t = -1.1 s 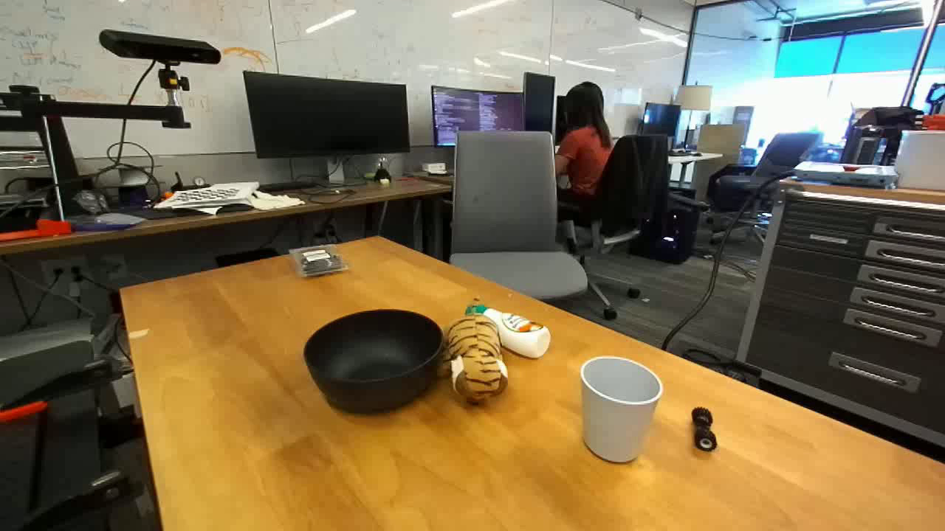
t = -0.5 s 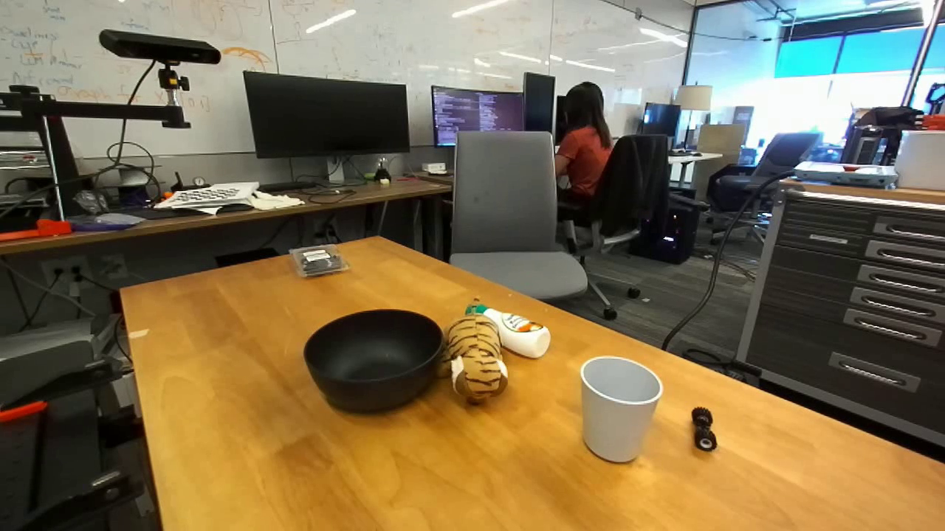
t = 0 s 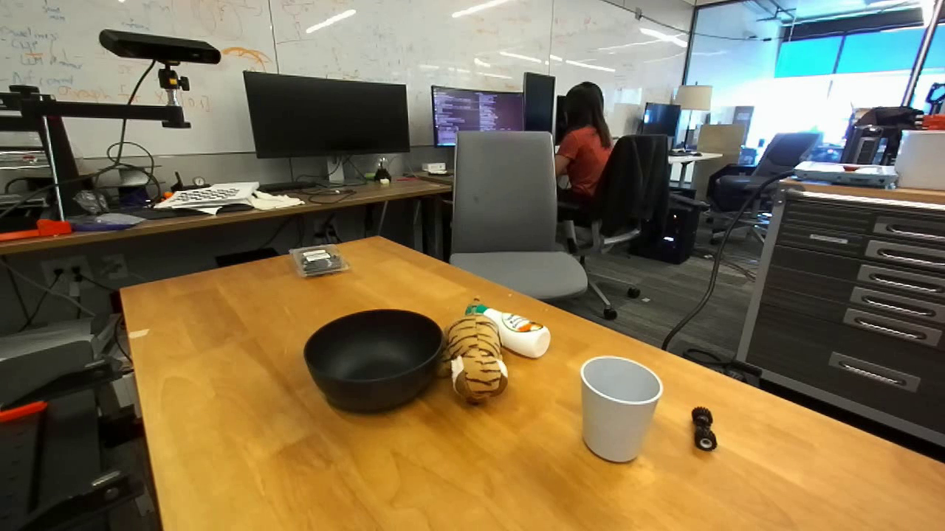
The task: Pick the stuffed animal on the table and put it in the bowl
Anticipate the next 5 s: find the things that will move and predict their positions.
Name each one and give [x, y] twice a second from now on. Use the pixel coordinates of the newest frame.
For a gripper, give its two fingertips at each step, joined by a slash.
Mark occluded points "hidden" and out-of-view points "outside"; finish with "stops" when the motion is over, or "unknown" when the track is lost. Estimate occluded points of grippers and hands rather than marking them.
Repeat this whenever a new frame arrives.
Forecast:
gripper: outside [368, 52]/[326, 53] [453, 102]/[411, 101] [485, 161]/[444, 153] [493, 210]/[454, 197] [497, 259]/[459, 240] [484, 299]/[450, 273] [482, 305]/[449, 278] [479, 330]/[447, 300] [482, 350]/[451, 318] [474, 362]/[454, 340]

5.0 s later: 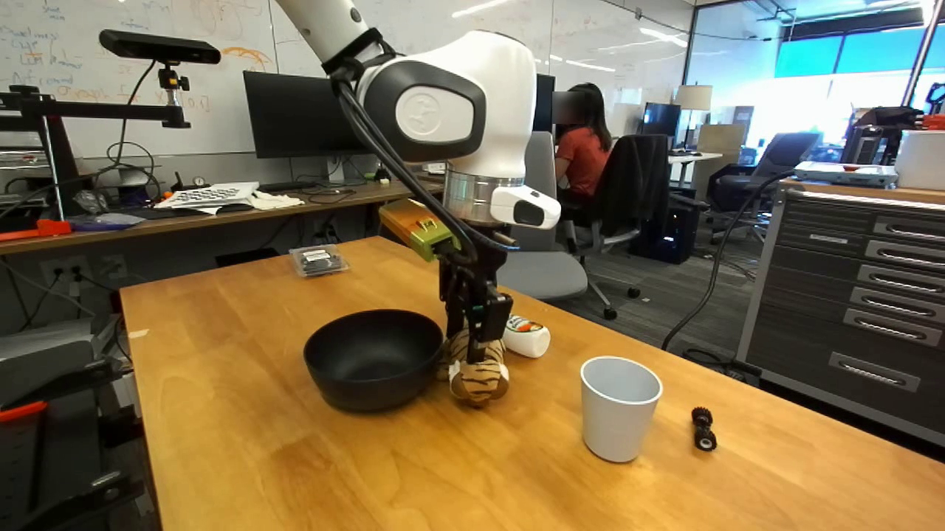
striped plush tiger: [475, 363] [474, 366] [487, 354] [501, 281] [450, 198] [399, 197] [383, 251] [369, 307] [373, 357] [375, 367] [375, 366]
gripper: [474, 362]/[454, 340] [466, 356]/[463, 353] [477, 346]/[475, 343] [501, 270]/[498, 268] [434, 174]/[431, 173] [389, 177]/[386, 175] [357, 222]/[354, 219] [358, 295]/[355, 292] [362, 351]/[353, 337] [381, 341]/[353, 307] [404, 286]/[361, 257]

